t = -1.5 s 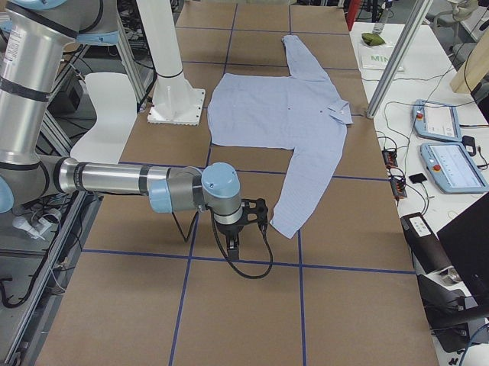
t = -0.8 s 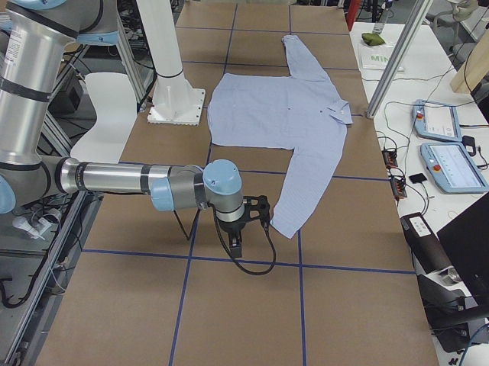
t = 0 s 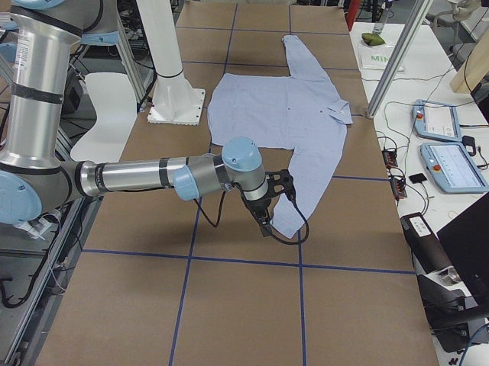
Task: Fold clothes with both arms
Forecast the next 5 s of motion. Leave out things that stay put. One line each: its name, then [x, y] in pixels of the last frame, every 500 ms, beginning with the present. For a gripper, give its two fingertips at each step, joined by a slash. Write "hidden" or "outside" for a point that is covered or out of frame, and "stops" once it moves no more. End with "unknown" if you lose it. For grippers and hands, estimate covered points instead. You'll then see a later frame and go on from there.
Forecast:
robot's right gripper: [262, 208]/[268, 232] [271, 200]/[276, 225] [281, 201]/[280, 225] [279, 205]/[276, 227] [278, 210]/[274, 229] [279, 213]/[275, 230] [280, 215]/[277, 229] [278, 217]/[275, 229] [277, 223]/[277, 224] [281, 208]/[281, 209] [304, 156]/[304, 156]

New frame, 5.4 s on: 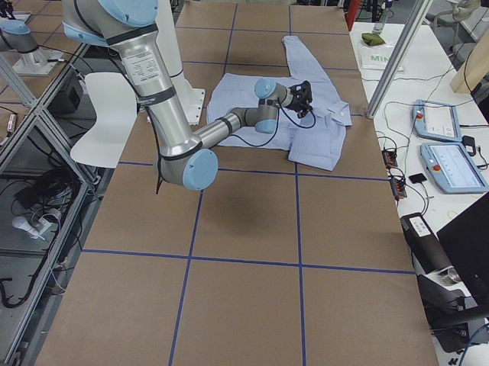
robot's left gripper: outside outside outside outside outside outside/[285, 3] [291, 11]/[284, 17] [289, 25]/[285, 30] [289, 29]/[286, 33] [288, 37]/[286, 40] [287, 38]/[286, 41]
robot's right gripper: [311, 111]/[311, 111] [307, 84]/[307, 84] [302, 80]/[302, 82] [299, 71]/[297, 81] [307, 80]/[305, 92] [313, 105]/[316, 119] [315, 146]/[324, 164] [309, 170]/[318, 190] stops

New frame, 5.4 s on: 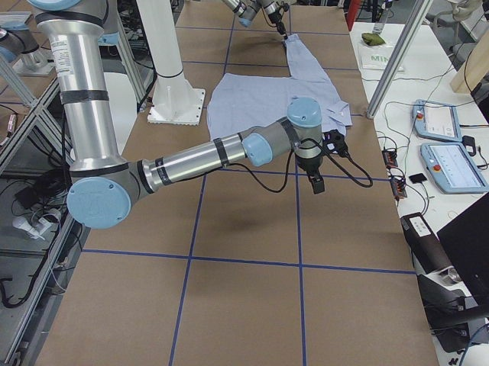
robot's left gripper: [287, 40]/[286, 41] [286, 41]/[286, 41] [293, 41]/[293, 41] [305, 49]/[305, 49] [308, 70]/[308, 70] [303, 84]/[303, 84] [297, 93]/[297, 93] [290, 100]/[288, 102] [285, 92]/[279, 98] [274, 72]/[265, 77] [264, 59]/[258, 64]
robot's right gripper: [307, 171]/[317, 192] [307, 171]/[317, 192] [307, 171]/[317, 192] [306, 172]/[316, 193] [305, 173]/[315, 195] [305, 174]/[315, 195] [305, 173]/[315, 195] [305, 174]/[315, 195] [305, 161]/[311, 183] [282, 143]/[283, 165] [255, 127]/[252, 146]

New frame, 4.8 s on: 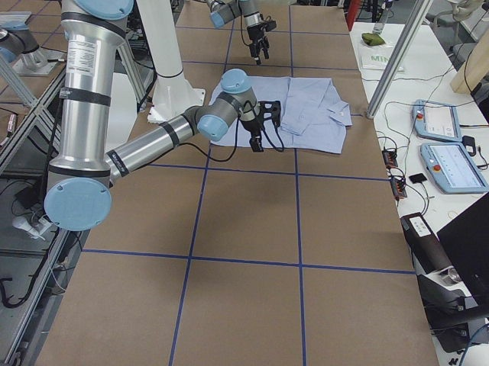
robot's left gripper: [267, 61]/[260, 67] [256, 59]/[252, 63] [241, 67]/[238, 72] [232, 72]/[231, 77] [230, 73]/[229, 78] [229, 74]/[228, 78] [228, 75]/[227, 78] stops
robot's right gripper: [264, 131]/[262, 151] [242, 125]/[239, 142] [235, 125]/[231, 142] [234, 126]/[231, 142] [234, 126]/[231, 142] [234, 126]/[231, 142] [234, 126]/[230, 142] [234, 126]/[230, 143] [233, 127]/[230, 144] [228, 128]/[224, 144] [221, 133]/[216, 146]

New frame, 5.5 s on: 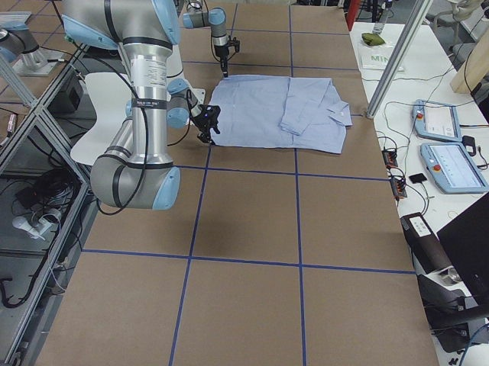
light blue long-sleeved shirt: [278, 113] [278, 113] [278, 113] [278, 113] [278, 113] [278, 113] [278, 112] [270, 107] [261, 102] [270, 106] [279, 110]
robot's left gripper: [227, 79]/[227, 79] [227, 78]/[227, 78] [227, 78]/[227, 78] [227, 77]/[227, 77] [226, 77]/[226, 77] [226, 77]/[226, 77] [226, 77]/[226, 77] [221, 66]/[221, 66] [212, 38]/[212, 38] [231, 46]/[231, 46] [266, 45]/[266, 45]
robot's right gripper: [219, 134]/[214, 144] [218, 136]/[215, 143] [217, 138]/[215, 144] [217, 139]/[214, 145] [217, 139]/[214, 144] [216, 139]/[214, 143] [216, 140]/[216, 140] [213, 125]/[213, 125] [210, 102]/[210, 103] [229, 100]/[229, 100] [264, 108]/[264, 108]

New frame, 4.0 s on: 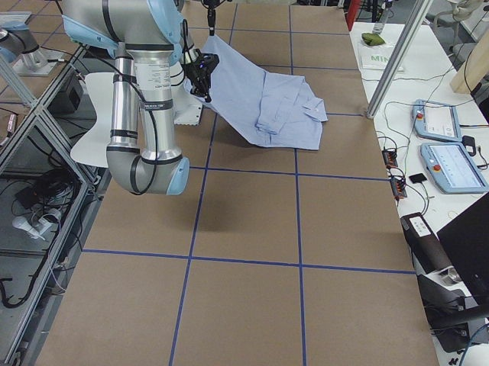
light blue long-sleeved shirt: [261, 102] [270, 106] [279, 110] [285, 112] stops
robot's left gripper: [212, 38]/[212, 38] [231, 46]/[231, 46] [266, 45]/[266, 45] [295, 52]/[295, 52] [308, 69]/[308, 69] [310, 76]/[310, 76] [310, 73]/[310, 75] [293, 61]/[288, 68] [273, 68]/[268, 74] [265, 73]/[261, 79] [263, 77]/[260, 81]
robot's right gripper: [210, 103]/[210, 103] [229, 100]/[229, 100] [263, 108]/[263, 108] [293, 110]/[293, 110] [312, 129]/[312, 129] [316, 141]/[316, 141] [320, 131]/[320, 135] [319, 125]/[318, 139] stops

